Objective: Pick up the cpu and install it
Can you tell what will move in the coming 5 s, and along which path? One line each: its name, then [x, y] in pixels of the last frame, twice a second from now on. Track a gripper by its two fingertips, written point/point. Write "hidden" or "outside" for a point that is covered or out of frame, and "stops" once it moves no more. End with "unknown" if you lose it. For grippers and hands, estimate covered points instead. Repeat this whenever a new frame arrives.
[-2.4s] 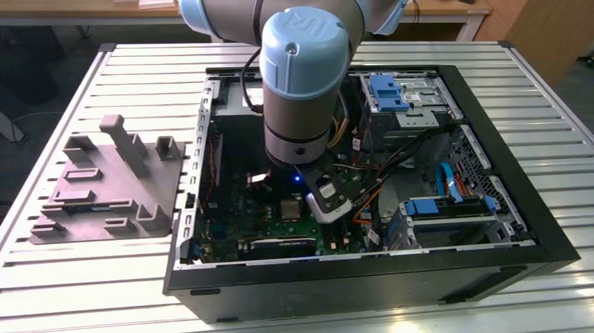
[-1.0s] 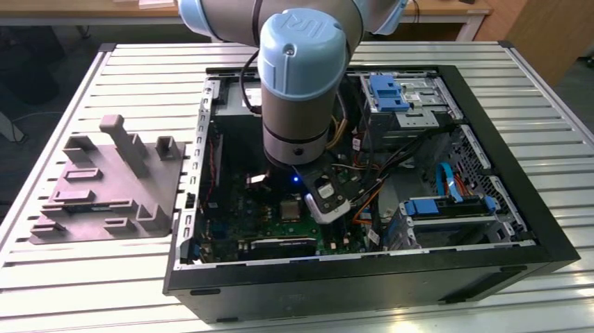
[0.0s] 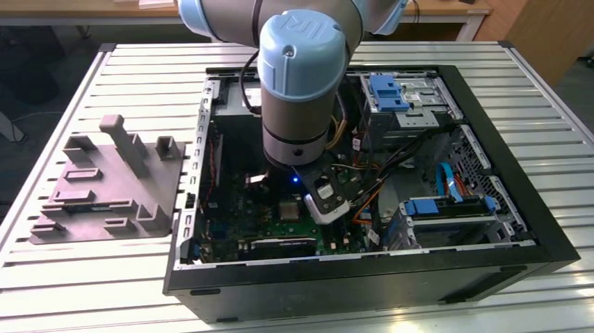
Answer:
gripper: [305, 212]/[280, 214] [305, 212]/[280, 213] [305, 212]/[280, 213] [304, 212]/[282, 213] [304, 212]/[282, 213] [306, 212]/[280, 213] [306, 211]/[280, 212] [305, 208]/[280, 209] [299, 206]/[285, 206] [292, 206]/[291, 206] [292, 206]/[292, 206]

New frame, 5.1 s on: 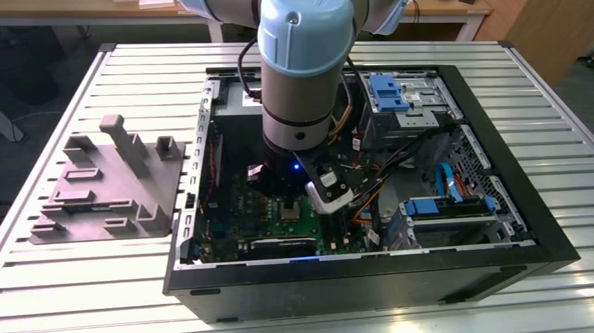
gripper: [292, 206]/[292, 206] [292, 206]/[292, 206] [292, 206]/[292, 206] [292, 202]/[292, 202] [292, 196]/[292, 196] [292, 196]/[292, 196] [292, 197]/[292, 197] [292, 198]/[292, 198] [292, 199]/[292, 199] [297, 198]/[296, 198] [304, 194]/[304, 194]

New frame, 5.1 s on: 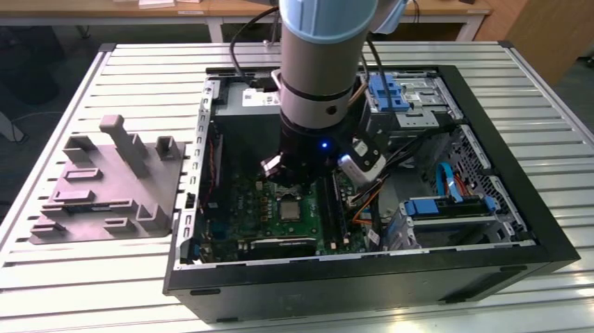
gripper: [305, 193]/[305, 193] [308, 192]/[308, 192] [308, 192]/[308, 192] [308, 193]/[307, 193] [307, 193]/[307, 194] [307, 193]/[307, 193] [307, 185]/[307, 185] stops

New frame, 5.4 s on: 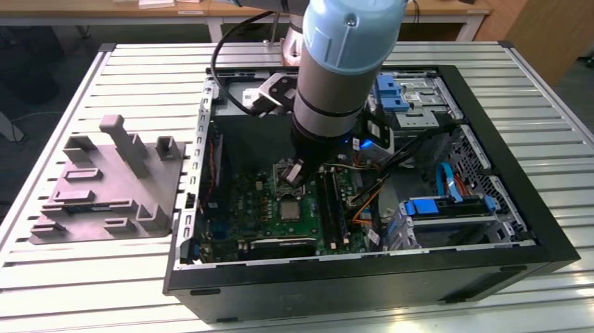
gripper: [309, 179]/[309, 179] [312, 174]/[311, 175] [312, 169]/[312, 170] stops

